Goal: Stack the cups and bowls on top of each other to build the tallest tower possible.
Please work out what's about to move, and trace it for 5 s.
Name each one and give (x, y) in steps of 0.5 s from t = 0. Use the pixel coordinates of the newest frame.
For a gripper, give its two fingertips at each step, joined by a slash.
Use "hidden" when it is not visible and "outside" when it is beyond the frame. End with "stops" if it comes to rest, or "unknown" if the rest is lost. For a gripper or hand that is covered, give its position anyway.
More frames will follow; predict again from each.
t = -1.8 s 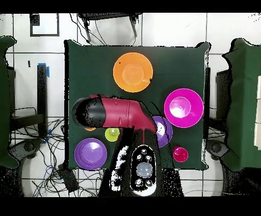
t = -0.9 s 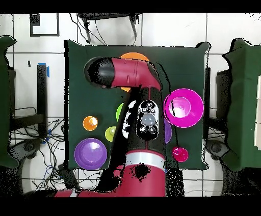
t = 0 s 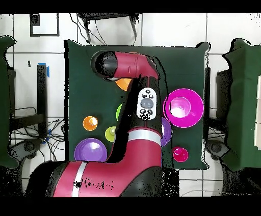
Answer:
gripper: (115, 65)/(123, 65) (115, 66)/(123, 66) (117, 67)/(125, 67) (117, 70)/(125, 70) (114, 72)/(122, 72) (115, 71)/(122, 72) (114, 71)/(122, 72) (111, 69)/(119, 70) (106, 65)/(114, 65) stops

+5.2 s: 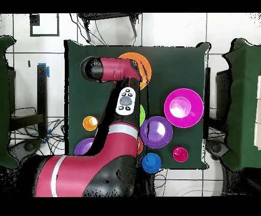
large orange bowl: (131, 72) (131, 72) (132, 71) (132, 69) (131, 68) (129, 66) (126, 64) (116, 73) (110, 80) (107, 78) (101, 75)
gripper: (108, 65)/(116, 66) (109, 67)/(117, 67) (114, 66)/(115, 66) (115, 64)/(115, 64) (115, 64)/(115, 64) (114, 59)/(114, 59) (111, 57)/(111, 57) (103, 66)/(103, 66) (101, 70)/(101, 70) (99, 66)/(99, 66) (93, 62)/(93, 62)

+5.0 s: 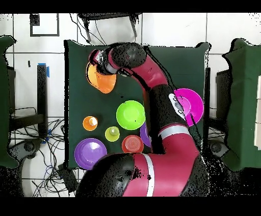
large orange bowl: (102, 75) (95, 71) (93, 70) (93, 68) (95, 67) (97, 67) (102, 67) (107, 65) (121, 64) (130, 57) (130, 58)
gripper: (95, 63)/(95, 63) (90, 58)/(90, 58) (87, 56)/(87, 56) (90, 53)/(90, 53) (96, 51)/(96, 51) (101, 55)/(101, 55) (107, 55)/(107, 55) (113, 51)/(113, 51) (120, 49)/(120, 49) (126, 45)/(126, 45) (125, 47)/(125, 47)

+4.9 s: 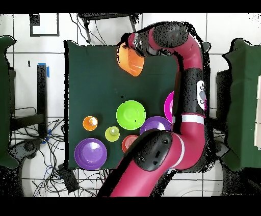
large orange bowl: (131, 57) (126, 60) (110, 63) (99, 62) (97, 60) (96, 59) (98, 58) (102, 59) (107, 59) (110, 58) (112, 58)
gripper: (126, 46)/(126, 46) (120, 52)/(120, 52) (111, 55)/(111, 55) (100, 52)/(100, 52) (94, 50)/(94, 50) (93, 49)/(93, 49) (96, 46)/(96, 46) (106, 49)/(106, 49) (113, 49)/(113, 49) (118, 47)/(118, 47) (120, 46)/(120, 46)

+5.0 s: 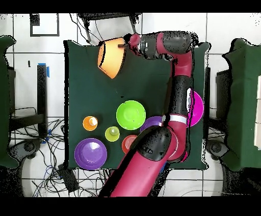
large orange bowl: (112, 58) (112, 59) (113, 60) (115, 61) (115, 60) (113, 59) (114, 56) (115, 57) (122, 64) (120, 66) (120, 66)
gripper: (120, 46)/(120, 46) (120, 49)/(120, 49) (122, 52)/(122, 52) (124, 54)/(124, 54) (121, 51)/(121, 51) (121, 46)/(121, 46) (122, 42)/(122, 42) (129, 45)/(134, 46) (134, 56)/(139, 57) (134, 54)/(139, 55) (141, 43)/(148, 42)

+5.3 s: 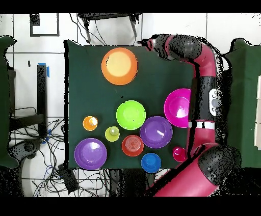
gripper: (143, 41)/(150, 39) (144, 42)/(151, 39) (139, 53)/(147, 51) (139, 62)/(147, 60) (146, 61)/(154, 59) (152, 63)/(160, 62) (153, 72)/(161, 70) (154, 76)/(161, 74) (150, 73)/(158, 72) (144, 63)/(153, 62) (128, 69)/(137, 70)

